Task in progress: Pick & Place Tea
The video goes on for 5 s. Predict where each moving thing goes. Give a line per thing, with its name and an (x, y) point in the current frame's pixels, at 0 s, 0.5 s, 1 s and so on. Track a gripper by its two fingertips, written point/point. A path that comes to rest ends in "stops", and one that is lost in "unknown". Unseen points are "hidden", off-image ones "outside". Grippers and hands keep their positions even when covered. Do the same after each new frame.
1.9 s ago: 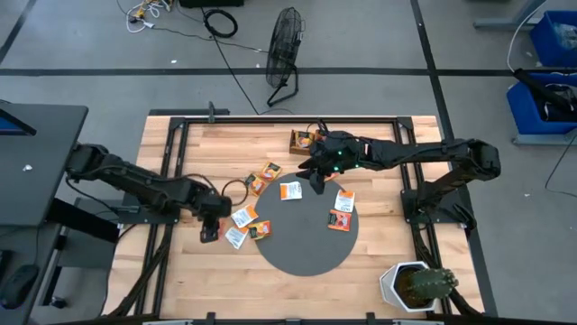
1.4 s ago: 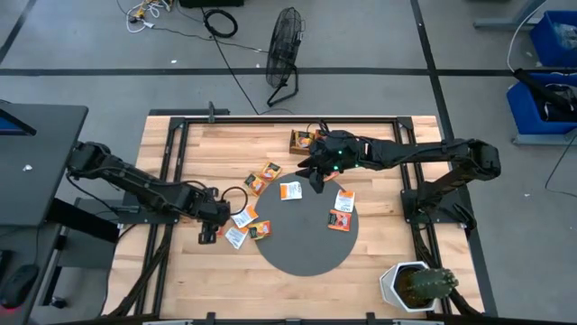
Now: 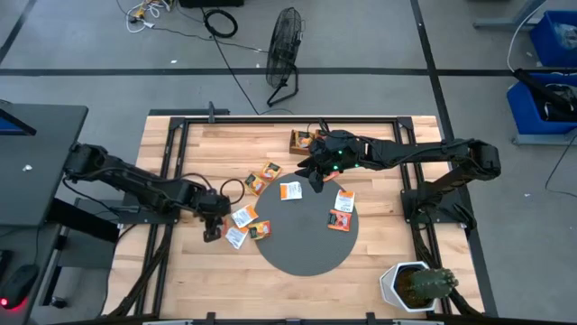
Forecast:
red tea packet: (219, 226) (237, 190) (254, 154) (254, 133) (250, 120) (249, 116) (248, 114) (247, 113) (247, 113) (253, 111) (278, 139)
robot's left gripper: (222, 223)/(222, 223) (238, 202)/(238, 202) (250, 147)/(250, 147) (250, 125)/(250, 125) (245, 114)/(245, 114) (244, 112)/(244, 112) (242, 109)/(242, 109) (241, 108)/(241, 108) (242, 109)/(242, 109) (242, 111)/(243, 112) (251, 125)/(254, 129)
robot's right gripper: (295, 173)/(298, 166) (293, 176)/(295, 168) (284, 165)/(286, 158) (281, 165)/(283, 161) (279, 158)/(281, 151) (271, 149)/(276, 140) (253, 133)/(260, 123) (254, 119)/(260, 113) (255, 116)/(255, 116) (262, 116)/(262, 116) (286, 140)/(286, 140)

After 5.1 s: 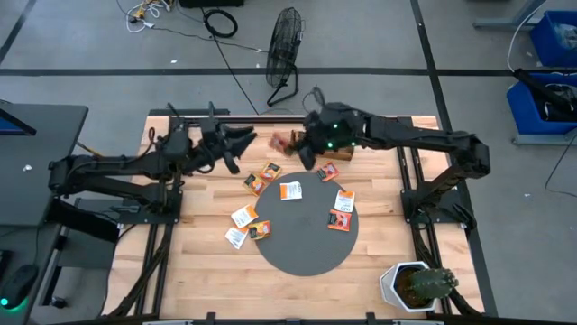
red tea packet: (281, 144) (288, 164) (291, 167) (293, 165) (295, 162) (301, 138) (299, 137) (304, 138) (311, 138) (318, 139) (323, 139)
robot's left gripper: (255, 128)/(257, 134) (275, 143)/(279, 158) (291, 157)/(292, 172) (294, 169)/(294, 174) (293, 165)/(293, 165) (294, 138)/(294, 138) (294, 135)/(294, 135) (295, 140)/(295, 141) (285, 144)/(285, 147) (279, 155)/(279, 157) (278, 161)/(278, 164)
robot's right gripper: (289, 149)/(289, 149) (296, 166)/(296, 166) (300, 169)/(300, 169) (300, 168)/(300, 168) (307, 166)/(308, 161) (310, 136)/(312, 124) (304, 140)/(305, 132) (310, 141)/(310, 141) (334, 133)/(334, 133) (328, 134)/(328, 134) (325, 137)/(325, 137)

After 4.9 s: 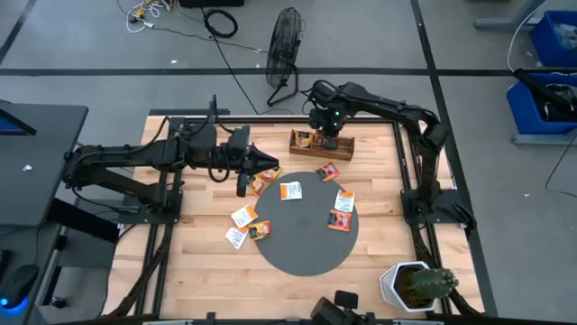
red tea packet: (327, 172) (327, 172) (327, 172) (327, 172) (327, 172) (327, 172) (327, 172) (328, 172) (319, 151) (310, 130) (306, 122)
robot's left gripper: (278, 162)/(278, 164) (278, 161)/(278, 164) (278, 161)/(278, 164) (278, 161)/(278, 164) (277, 162)/(277, 164) (276, 163)/(277, 165) (276, 164)/(276, 166) (276, 164)/(276, 166) (276, 158)/(276, 161) (287, 133)/(289, 138) (297, 130)/(304, 141)
robot's right gripper: (326, 137)/(326, 137) (324, 138)/(324, 138) (325, 137)/(325, 136) (327, 136)/(328, 131) (326, 150)/(330, 145) (332, 172)/(339, 168) (332, 172)/(340, 168) (336, 174)/(338, 173) (330, 163)/(330, 163) (306, 125)/(306, 125) (305, 127)/(305, 127)

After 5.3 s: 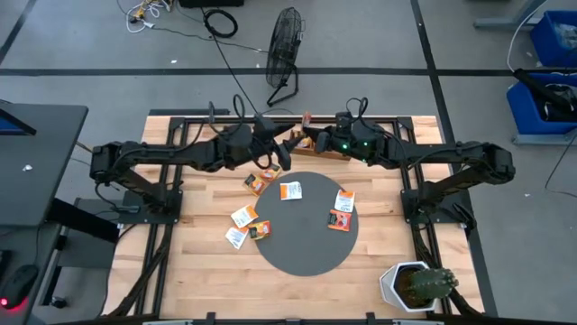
red tea packet: (306, 122) (306, 120) (306, 118) (306, 118) (305, 118) (305, 131) (303, 152) (302, 166) (302, 166) (305, 162) (315, 144)
robot's left gripper: (294, 124)/(303, 136) (292, 119)/(301, 130) (301, 119)/(310, 131) (301, 117)/(307, 124) (301, 118)/(302, 119) (299, 127)/(299, 127) (299, 161)/(299, 161) (297, 164)/(297, 164) (298, 164)/(298, 164) (299, 161)/(299, 162) (292, 160)/(294, 165)
robot's right gripper: (304, 128)/(304, 128) (304, 124)/(304, 124) (303, 124)/(303, 124) (303, 124)/(303, 124) (304, 124)/(304, 124) (305, 141)/(310, 136) (314, 148)/(316, 136) (302, 168)/(302, 156) (303, 164)/(303, 158) (304, 157)/(304, 156) (316, 138)/(316, 138)

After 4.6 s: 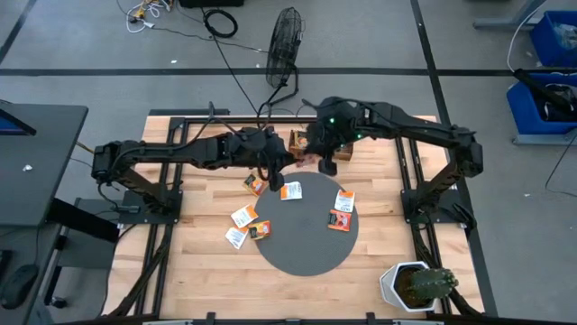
red tea packet: (307, 160) (317, 140) (320, 139) stops
yellow-orange tea packet: (255, 184) (255, 184) (255, 184) (255, 184) (255, 184) (255, 184) (255, 184) (255, 184) (253, 183) (264, 180) (272, 166)
robot's left gripper: (297, 159)/(298, 162) (292, 160)/(294, 165) (296, 161)/(298, 166) (297, 162)/(299, 168) (286, 162)/(289, 167) (248, 168)/(258, 172) (240, 178)/(250, 183) (242, 179)/(251, 185) (245, 182)/(247, 183) (259, 180)/(259, 180) (270, 159)/(270, 159)
robot's right gripper: (306, 151)/(306, 151) (318, 136)/(318, 136) (324, 133)/(324, 133) (322, 141)/(322, 141) (322, 138)/(325, 132) (324, 135)/(327, 127) (316, 149)/(319, 141) (313, 148)/(317, 140) (313, 148)/(316, 140) (308, 151)/(311, 144) (285, 152)/(289, 148)

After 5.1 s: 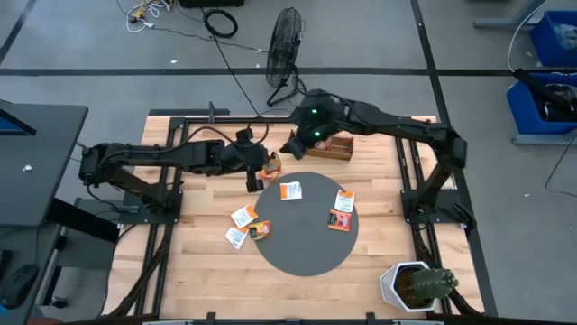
yellow-orange tea packet: (273, 163) (273, 164) (274, 164) (273, 159) (267, 144) (262, 143) (261, 144) (260, 147) (260, 145) (265, 150) (271, 153)
robot's left gripper: (269, 158)/(269, 158) (268, 157)/(268, 157) (270, 154)/(270, 154) (267, 145)/(269, 149) (256, 136)/(263, 145) (258, 134)/(265, 144) (262, 141)/(263, 143) (260, 146)/(260, 147) (260, 145)/(260, 145) (267, 150)/(267, 151) (270, 153)/(271, 154)
robot's right gripper: (280, 152)/(285, 147) (273, 155)/(277, 151) (273, 155)/(277, 152) (278, 151)/(278, 151) (270, 136)/(270, 136) (265, 137)/(265, 137) (265, 142)/(265, 141) (273, 136)/(272, 124) (269, 144)/(269, 132) (269, 148)/(269, 137) (271, 154)/(271, 144)

